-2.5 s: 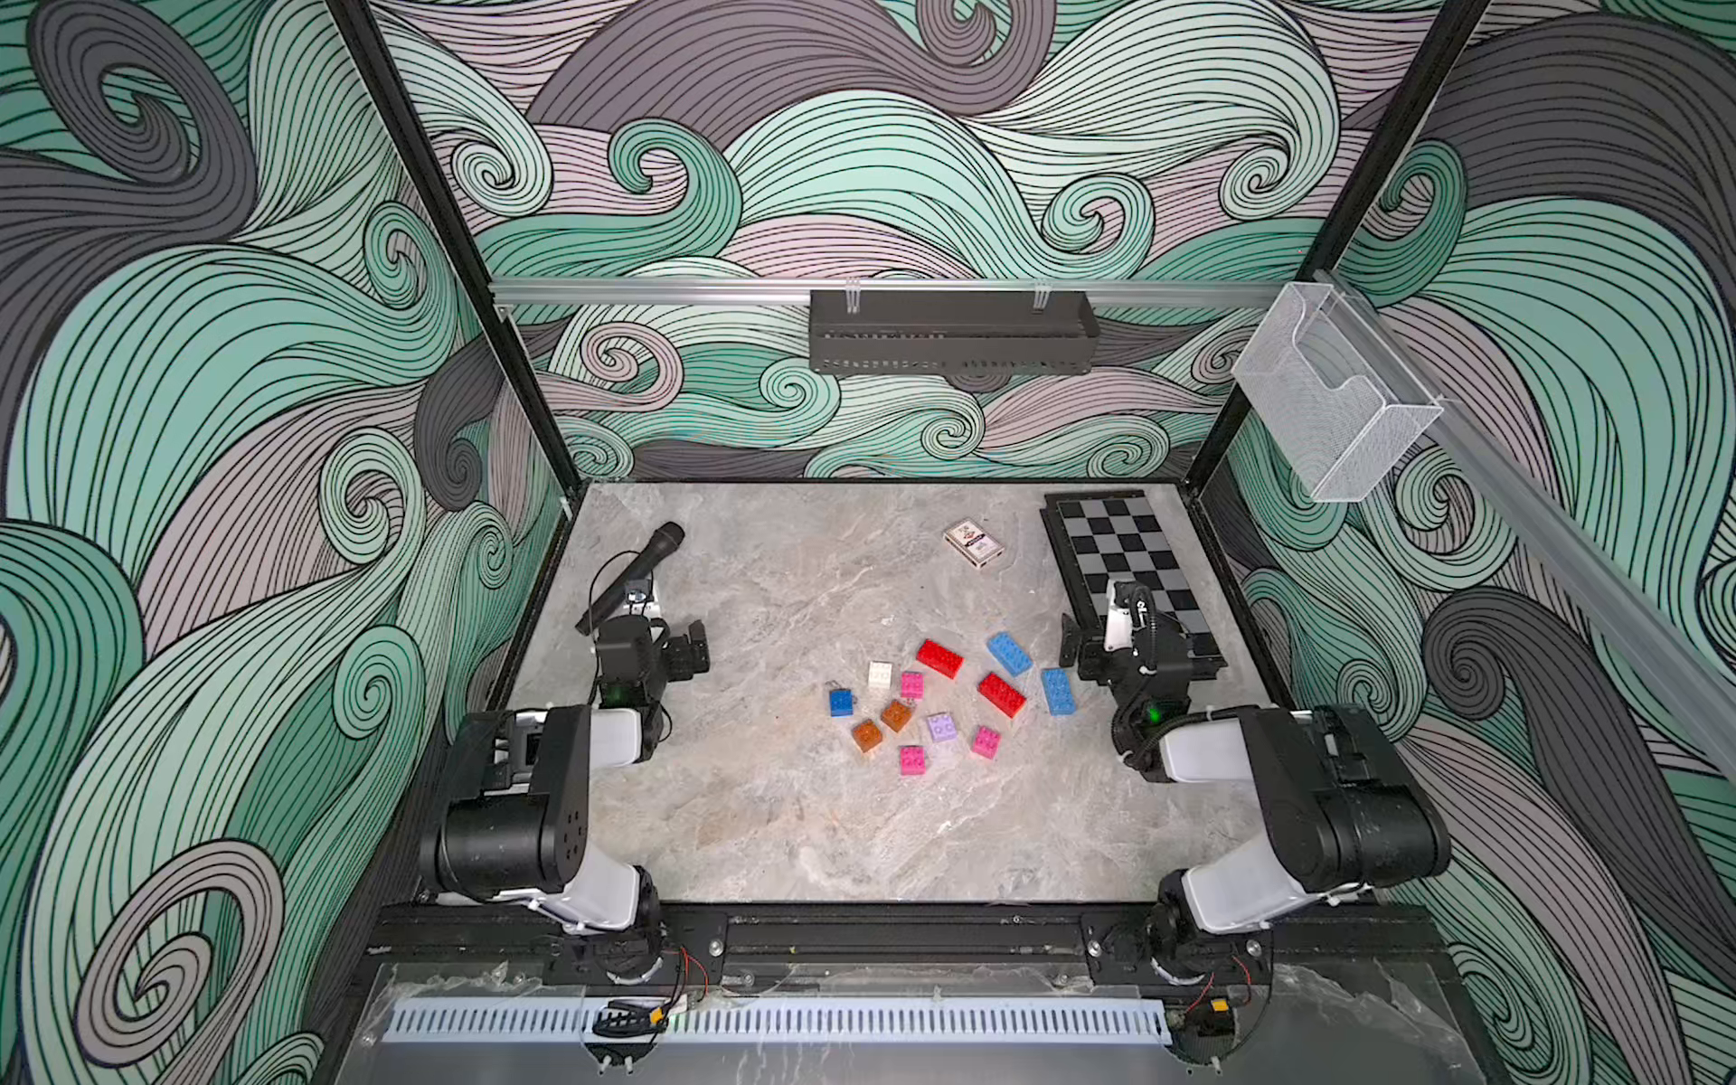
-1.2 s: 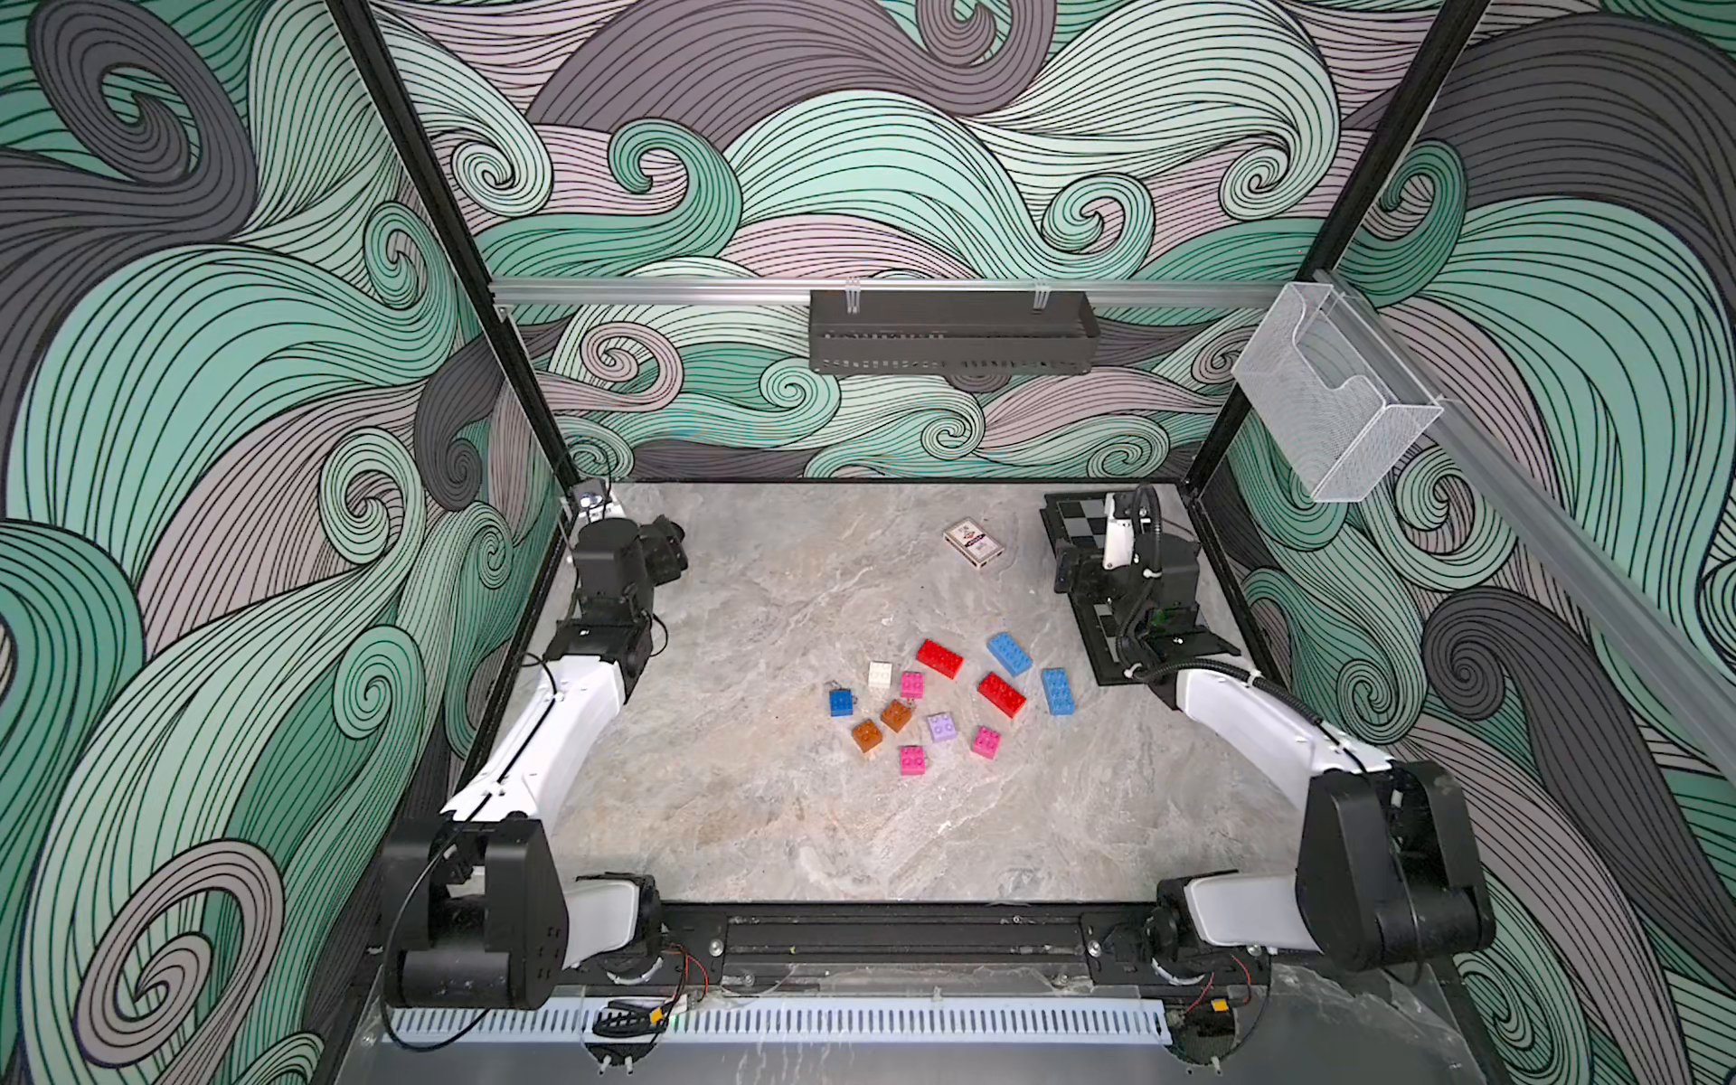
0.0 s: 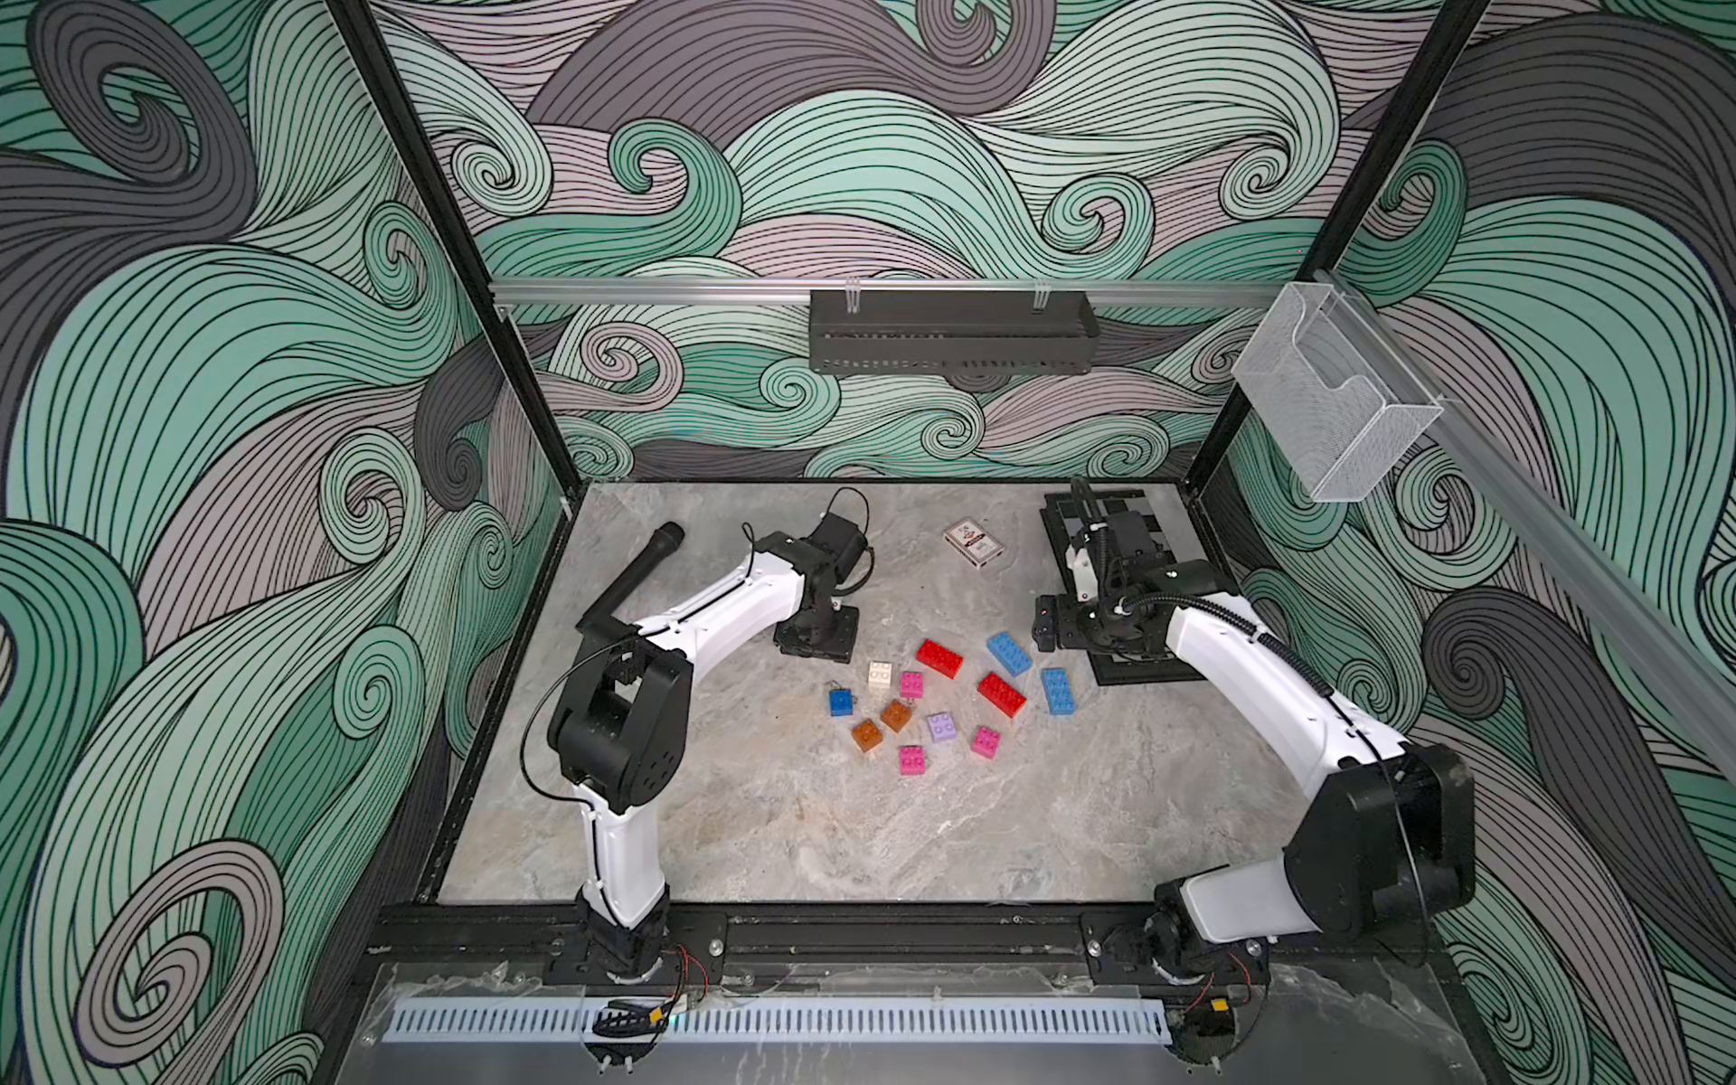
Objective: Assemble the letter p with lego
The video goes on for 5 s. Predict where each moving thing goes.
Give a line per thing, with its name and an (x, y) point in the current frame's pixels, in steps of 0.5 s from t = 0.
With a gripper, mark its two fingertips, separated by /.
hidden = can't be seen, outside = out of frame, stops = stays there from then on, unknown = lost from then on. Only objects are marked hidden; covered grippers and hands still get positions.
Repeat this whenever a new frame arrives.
small dark blue brick: (841, 700) (841, 700) (841, 700) (841, 700) hidden hidden hidden hidden hidden (879, 670) (879, 670)
robot's left gripper: (810, 651)/(845, 655) (812, 707)/(847, 706) (820, 694)/(855, 692) (825, 702)/(854, 699) (829, 701)/(851, 700) (831, 683)/(853, 682) (870, 660)/(891, 660) stops

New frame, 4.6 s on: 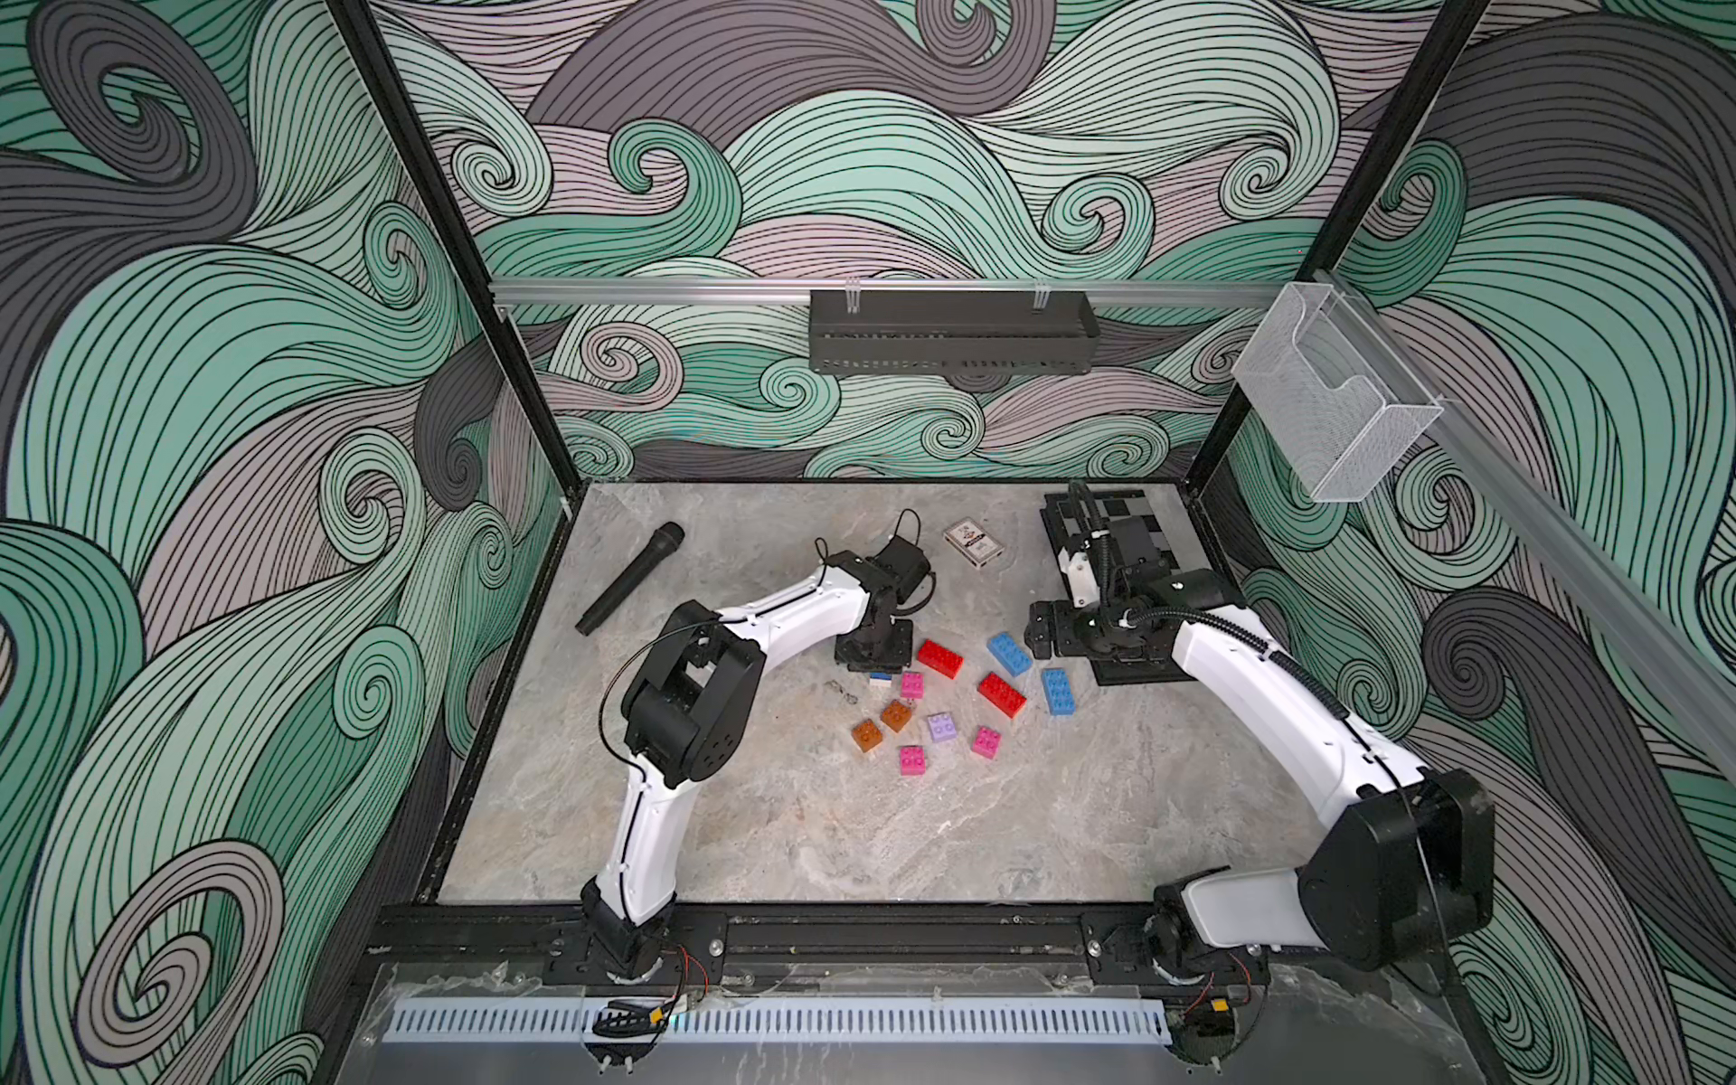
robot's left gripper: (872, 668)/(893, 669) (871, 668)/(892, 669) (862, 671)/(891, 674) (847, 653)/(882, 656) (798, 642)/(834, 639) (801, 637)/(837, 634) (803, 636)/(838, 633) (802, 634)/(837, 631) (803, 633)/(837, 630) (802, 636)/(835, 632) (790, 655)/(822, 650)
robot's right gripper: (1028, 638)/(1089, 639) (1027, 638)/(1088, 639) (1026, 638)/(1088, 639) (1014, 646)/(1075, 640) (946, 667)/(989, 642) (929, 666)/(959, 641) (928, 660)/(951, 640) (928, 661)/(947, 645) (926, 661)/(943, 647) (926, 660)/(940, 647) (917, 648)/(927, 631)

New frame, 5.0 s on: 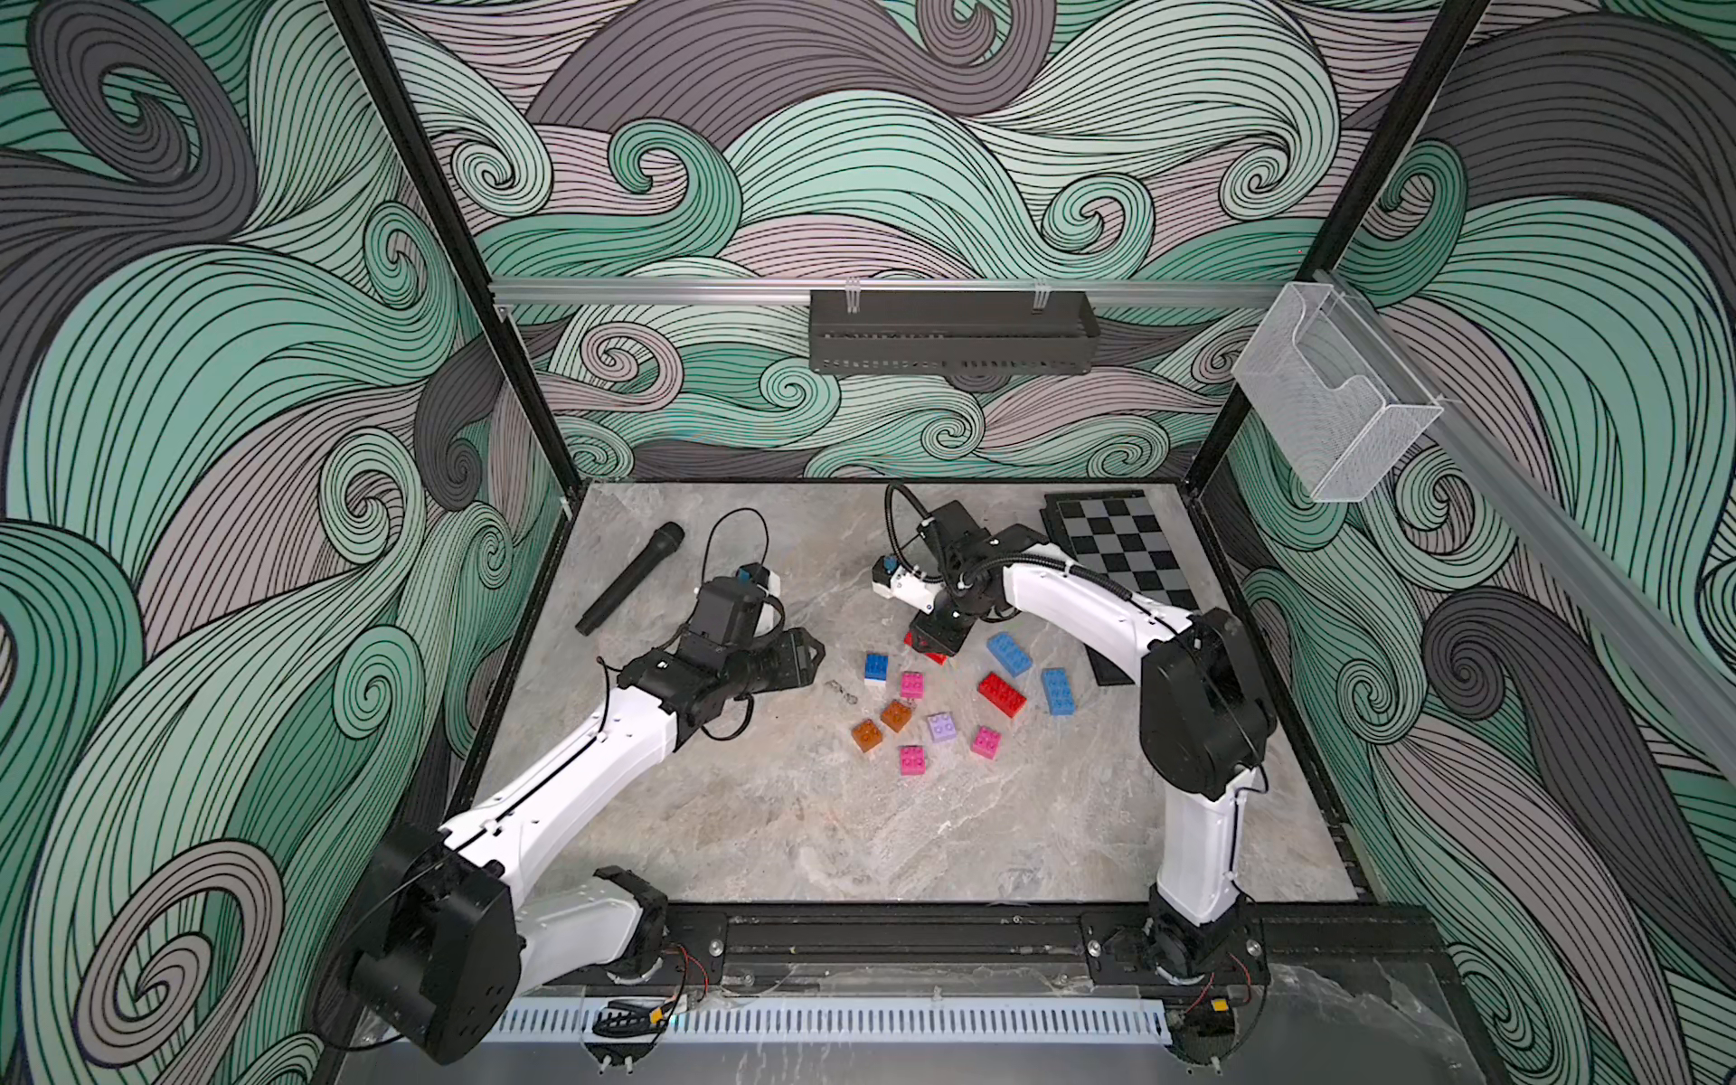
long red brick: (925, 646) (887, 665) stops
robot's right gripper: (917, 648)/(927, 631) (882, 677)/(882, 655) stops

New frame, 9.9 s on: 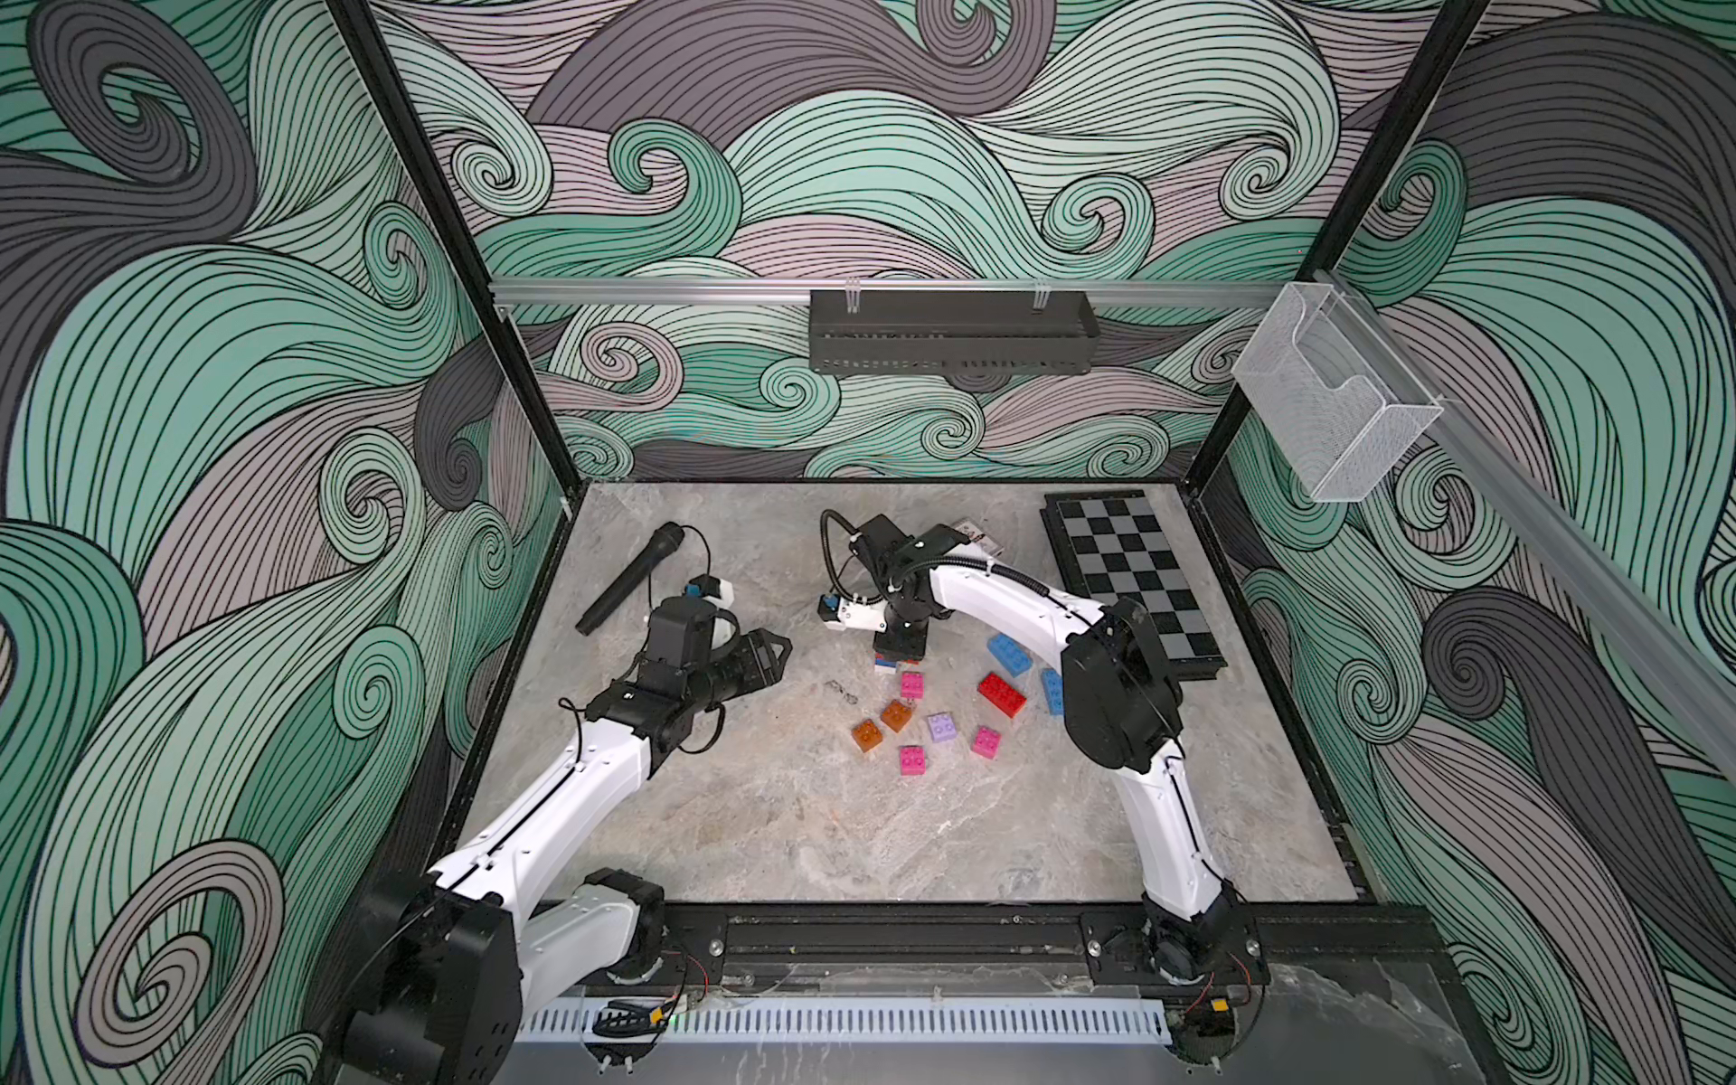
robot's right gripper: (892, 657)/(895, 637) (892, 657)/(895, 637) (893, 657)/(896, 638) (893, 657)/(896, 638) (893, 657)/(896, 639) (891, 675)/(898, 641) (900, 646)/(916, 609) (945, 737)/(980, 712) (929, 736)/(960, 722) stops

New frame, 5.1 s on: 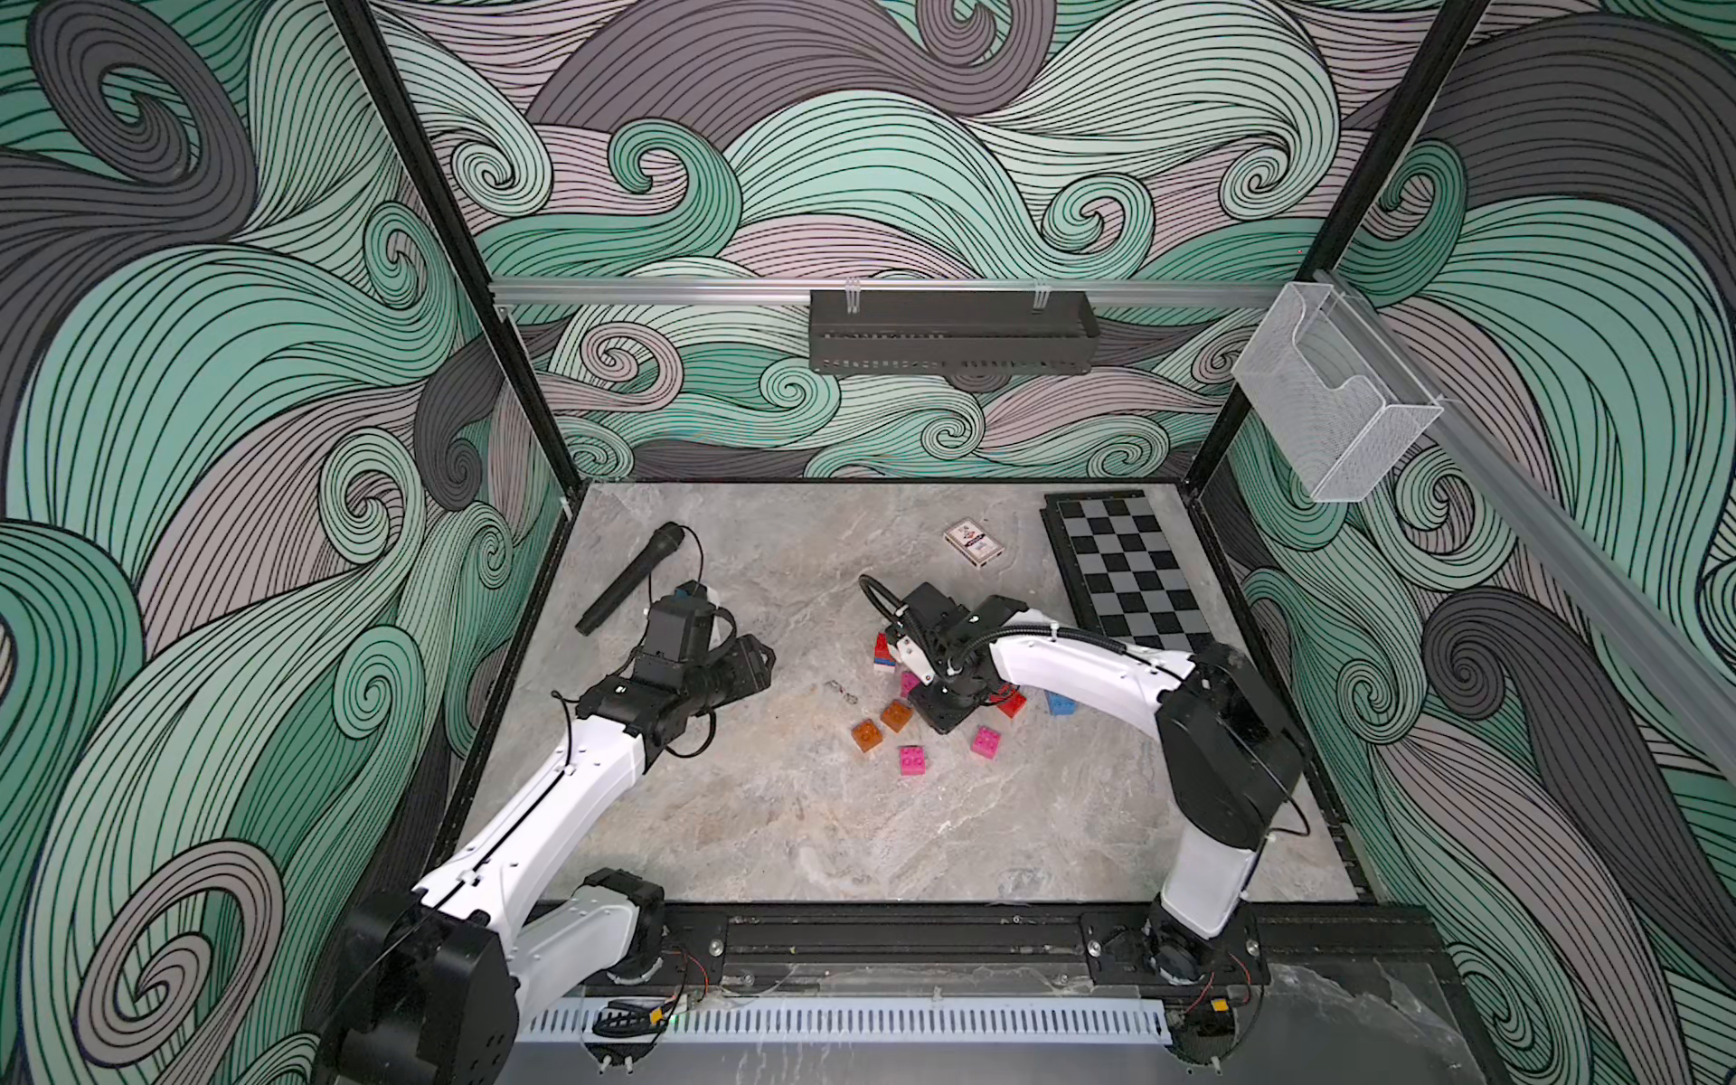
robot's right gripper: (931, 721)/(947, 708) (880, 655)/(885, 634) (891, 646)/(892, 627) stops

